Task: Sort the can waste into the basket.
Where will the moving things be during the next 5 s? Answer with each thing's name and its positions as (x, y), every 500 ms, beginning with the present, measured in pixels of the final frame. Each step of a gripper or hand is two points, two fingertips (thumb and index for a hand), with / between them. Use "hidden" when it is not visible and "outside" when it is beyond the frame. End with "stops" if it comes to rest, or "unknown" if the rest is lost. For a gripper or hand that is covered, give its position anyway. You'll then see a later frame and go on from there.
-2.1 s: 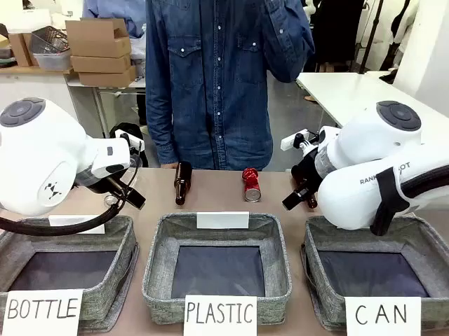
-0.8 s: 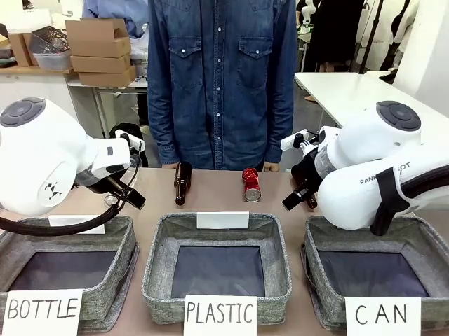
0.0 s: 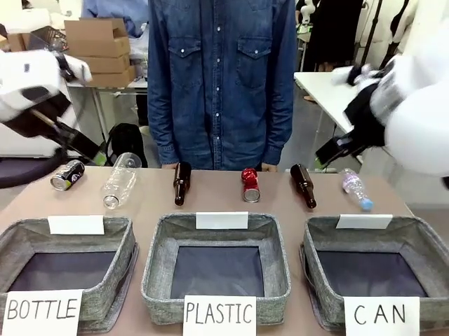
brown glass bottle: (182, 183) (182, 183) (182, 183) (182, 182) (182, 179) (182, 176) (204, 92) (214, 30) (144, 138) (74, 246) (51, 269)
hand on the left: (177, 182)/(173, 193) (177, 182)/(173, 193) (177, 182)/(173, 193) (180, 180)/(174, 191) (187, 173)/(175, 184) (194, 167)/(177, 177) (203, 82)/(200, 98) (201, 32)/(212, 32) (148, 132)/(153, 142) (95, 231)/(94, 252) (123, 187)/(111, 192)
hand on the right: (262, 177)/(266, 188) (261, 177)/(265, 188) (261, 177)/(265, 188) (261, 177)/(264, 188) (261, 176)/(264, 187) (260, 176)/(264, 187) (260, 176)/(264, 187) (260, 176)/(263, 188) (257, 173)/(261, 182) (255, 169)/(259, 177) (252, 172)/(256, 181)
robot's left gripper: (101, 161)/(74, 145) (74, 150)/(72, 149) outside/(29, 110) outside/(27, 113) stops
robot's right gripper: (352, 154)/(320, 163) (363, 173)/(342, 162) (395, 154)/(399, 114) (392, 161)/(394, 123) (386, 148)/(377, 117) (343, 148)/(315, 132) (319, 152)/(292, 138) (329, 152)/(302, 136) (351, 158)/(325, 140) (324, 157)/(296, 145) (286, 172)/(257, 169)

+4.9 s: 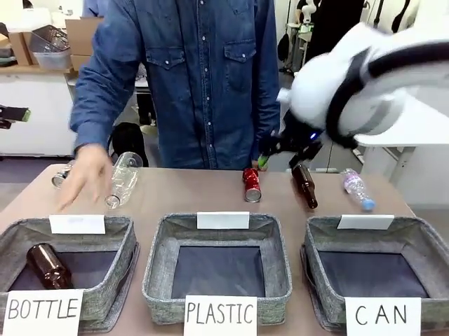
large clear plastic bottle: (121, 181) (121, 181) (121, 181) (121, 181) (121, 181) (121, 181) (127, 178) (163, 141) (208, 34) (208, 61) (210, 190)
dented red can: (251, 185) (251, 185) (251, 185) (252, 185) (252, 185) (253, 184) (263, 177) (304, 170) (367, 189) (402, 204) (399, 205)
hand on the left: (108, 194)/(95, 201) (184, 158)/(177, 158) (161, 179)/(156, 192) (169, 168)/(165, 181) (176, 158)/(173, 171) (175, 153)/(168, 165) (149, 167)/(122, 172) (171, 128)/(150, 143) (184, 41)/(198, 54) (188, 62)/(198, 74) (215, 164)/(201, 182)
hand on the right: (253, 171)/(257, 180) (251, 173)/(255, 183) (243, 174)/(247, 185) outside outside outside outside outside (258, 181)/(262, 192) stops
robot's right gripper: (291, 165)/(262, 160) (280, 183)/(251, 184) (273, 182)/(245, 182) (263, 184)/(237, 186) (256, 190)/(246, 191) (252, 190)/(252, 190) (253, 188)/(253, 188) (299, 179)/(299, 179) (358, 210)/(358, 210) (393, 221)/(393, 221) (389, 215)/(392, 227)

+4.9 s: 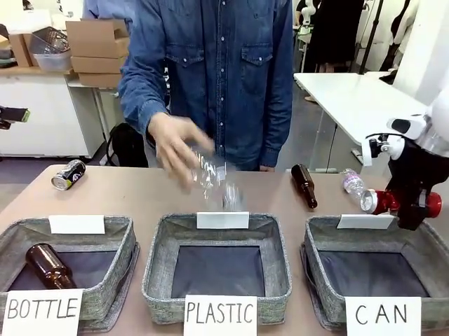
brown glass bottle: (303, 185) (303, 185) (303, 185) (303, 185) (303, 185) (303, 185) (303, 185) (303, 185) (276, 146) (222, 42) (217, 33)
large clear plastic bottle: (210, 176) (209, 243) (215, 267) stops
dented red can: (401, 203) (392, 212) (373, 245) (365, 271) (361, 262) stops
hand on the left: (213, 148)/(197, 168) (226, 227)/(216, 239) (215, 206)/(206, 215) (175, 152)/(171, 162) (163, 179)/(158, 191) (165, 179)/(161, 192) (173, 180)/(168, 192) (178, 180)/(174, 192) (179, 181)/(175, 192) (182, 161)/(180, 174) (193, 76)/(200, 94)
hand on the right: (260, 179)/(263, 190) (259, 174)/(262, 184) (258, 175)/(262, 185) (253, 178)/(256, 190) (244, 177)/(248, 189) (246, 176)/(249, 187) (249, 161)/(254, 169) (276, 171)/(290, 173) (269, 144)/(280, 149) (225, 52)/(207, 50) (225, 57)/(210, 54)
robot's left gripper: outside/(26, 114) outside/(26, 114) outside/(26, 114) outside/(26, 114) outside/(26, 114) outside/(26, 114) outside/(26, 114) outside/(26, 114) outside/(29, 118) (12, 142)/(10, 142) (12, 142)/(3, 142)
robot's right gripper: (390, 218)/(391, 223) (385, 209)/(392, 231) (380, 210)/(389, 233) (375, 208)/(384, 234) (342, 194)/(336, 194) (346, 176)/(338, 142) stops

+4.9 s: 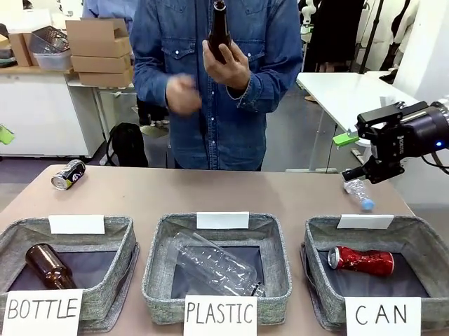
brown glass bottle: (220, 34) (204, 27) (189, 20) (105, 105) (89, 235) (86, 262) stops
hand on the left: (193, 82)/(200, 100) (191, 54)/(201, 69) (190, 27)/(202, 37) (117, 100)/(105, 115) (102, 227)/(77, 242) (101, 246)/(71, 262) (130, 216)/(111, 231) (168, 181)/(163, 192) (165, 180)/(161, 192) (169, 180)/(165, 192) (177, 180)/(173, 192)
hand on the right: (222, 45)/(205, 42) (239, 101)/(231, 103) (256, 156)/(256, 164) (260, 177)/(264, 188) (257, 173)/(261, 183) (255, 171)/(259, 180) (251, 174)/(254, 184) (246, 177)/(249, 188) (244, 177)/(248, 188) (250, 177)/(253, 188) (301, 179)/(315, 184)
robot's left gripper: (8, 142)/outside (5, 140)/outside outside outside outside outside outside (8, 144)/outside (8, 144)/outside (58, 164)/(49, 158) (74, 169)/(65, 163)

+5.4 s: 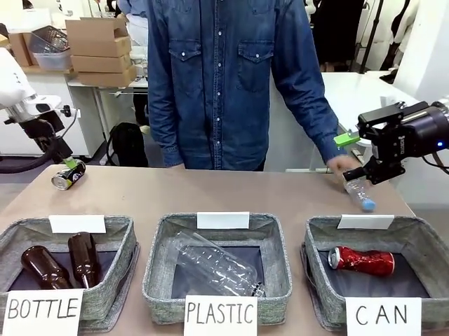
large clear plastic bottle: (216, 266) (216, 266) (216, 266) (216, 266) (216, 266) (216, 266) (217, 266) (221, 260) stops
small plastic bottle with blue cap: (357, 189) (289, 183) (248, 88) (218, 64) (204, 147) (195, 234) (192, 278) (196, 284) stops
black drink can: (68, 174) (68, 174) (65, 173) (54, 167) (32, 151) hidden hidden (1, 164) (86, 171) (150, 188) (195, 200)
hand on the left: (184, 181)/(179, 192) (181, 181)/(176, 192) (180, 181)/(175, 193) (179, 181)/(174, 193) (177, 181)/(173, 193) (174, 176)/(170, 187) (176, 173)/(172, 183) (176, 173)/(172, 183) (173, 178)/(168, 190) (166, 180)/(162, 192) (162, 180)/(158, 192)
hand on the right: (342, 181)/(364, 181) (278, 176)/(300, 186) (246, 88)/(243, 92) (220, 65)/(209, 71) (202, 139)/(208, 159) (178, 226)/(192, 246) (170, 268)/(173, 286) (173, 267)/(165, 287) (222, 167)/(216, 174) (240, 157)/(240, 163) (244, 169)/(248, 177)
robot's left gripper: (72, 168)/(61, 164) (77, 170)/(63, 166) (74, 176)/(71, 175) (73, 175)/(71, 174) (60, 163)/(56, 162) outside outside outside (87, 172)/(96, 164) (189, 213)/(195, 202) (190, 211)/(195, 199)
robot's right gripper: (344, 177)/(335, 143) (344, 177)/(335, 143) (344, 177)/(335, 143) (344, 177)/(335, 143) (344, 177)/(335, 143) (344, 177)/(336, 143) (344, 177)/(336, 143) (344, 177)/(336, 143) (344, 177)/(336, 143) (362, 165)/(357, 129) (358, 170)/(351, 135)

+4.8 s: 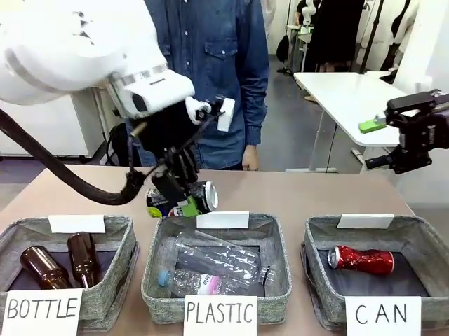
black drink can: (182, 200) (215, 201) (358, 219) (368, 252) (379, 286) (376, 283) stops
hand on the left: (162, 180)/(158, 192) (161, 180)/(157, 192) (175, 180)/(171, 192) (181, 181)/(177, 192) (187, 181)/(182, 193) (180, 182)/(175, 194) outside outside outside outside outside
hand on the right: (244, 169)/(248, 176) (244, 169)/(248, 178) (253, 170)/(257, 179) (261, 173)/(265, 183) (270, 175)/(273, 186) (265, 176)/(268, 187) (259, 177)/(262, 188) (259, 177)/(262, 188) (261, 179)/(264, 190) stops
robot's left gripper: (195, 215)/(200, 204) (230, 215)/(233, 203) (372, 234)/(372, 221) (402, 246)/(401, 234) (401, 246)/(400, 225) (397, 247)/(396, 220) (338, 213)/(338, 195) (216, 145)/(212, 149) (147, 151)/(137, 177) (100, 136)/(97, 174) (118, 142)/(111, 179)
robot's right gripper: (367, 164)/(362, 128) (359, 171)/(352, 136) outside outside outside outside outside/(440, 149) (383, 164)/(371, 131) (349, 154)/(333, 113) (372, 134)/(367, 79) (364, 136)/(357, 82)

